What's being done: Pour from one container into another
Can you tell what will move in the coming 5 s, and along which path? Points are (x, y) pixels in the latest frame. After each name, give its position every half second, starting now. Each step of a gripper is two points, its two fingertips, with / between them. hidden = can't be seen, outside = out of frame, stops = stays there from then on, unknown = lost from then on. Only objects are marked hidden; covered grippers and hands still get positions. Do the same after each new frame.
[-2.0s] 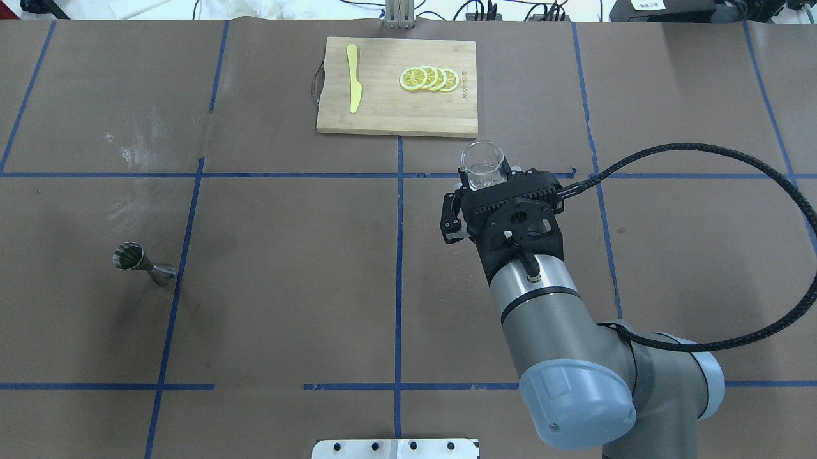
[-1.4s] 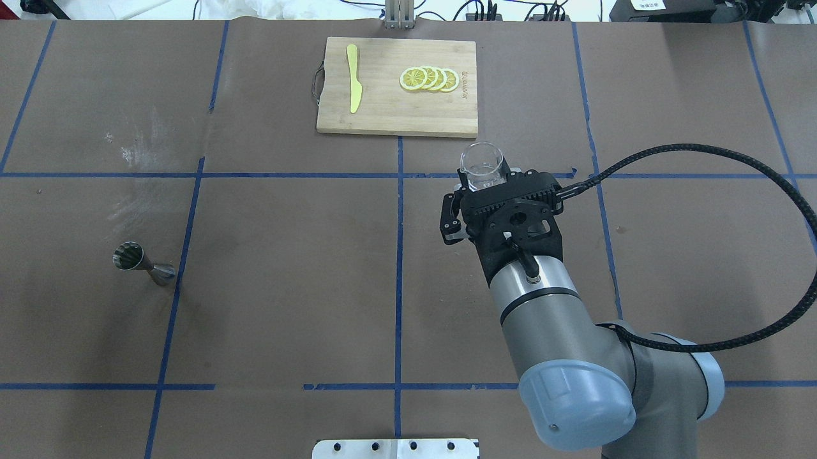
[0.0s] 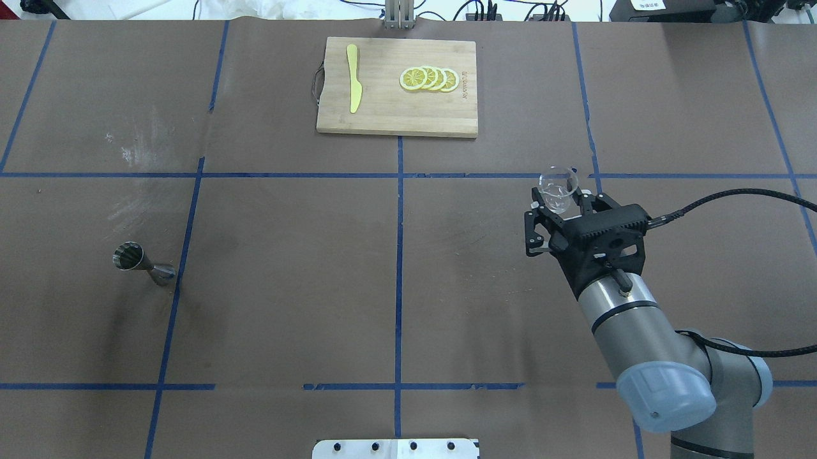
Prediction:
clear glass cup: (557, 191) (607, 218) (618, 224) (619, 227) (620, 229) (622, 232) (622, 237) (625, 241) (629, 243) (633, 246) (636, 249)
robot's right gripper: (553, 194)/(585, 187) (596, 215)/(623, 210) (610, 219)/(637, 214) (616, 220)/(643, 215) (614, 225)/(640, 221) (610, 232)/(635, 228) (610, 235)/(635, 232) (615, 237)/(640, 235) (616, 240)/(641, 238) (614, 242)/(647, 239) (609, 247)/(656, 242)

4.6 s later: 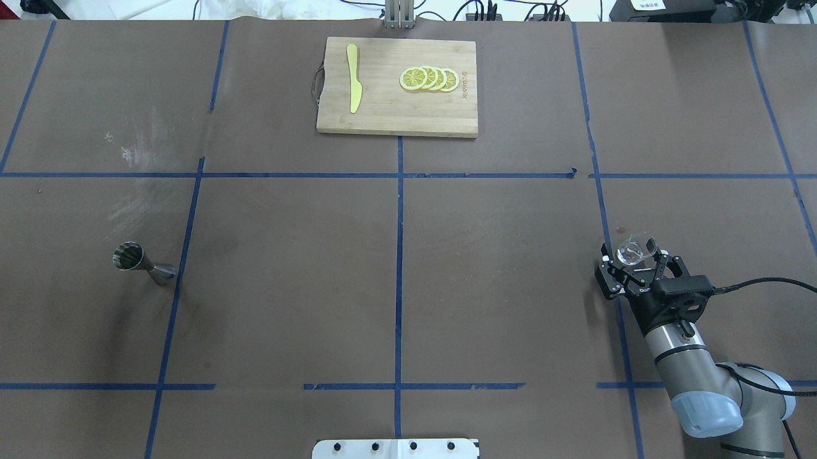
robot's right gripper: (611, 244)/(652, 240) (609, 247)/(657, 242) (617, 238)/(666, 235) (615, 228)/(667, 224) (633, 199)/(688, 191) (694, 130)/(753, 117) (758, 103)/outside outside outside outside outside

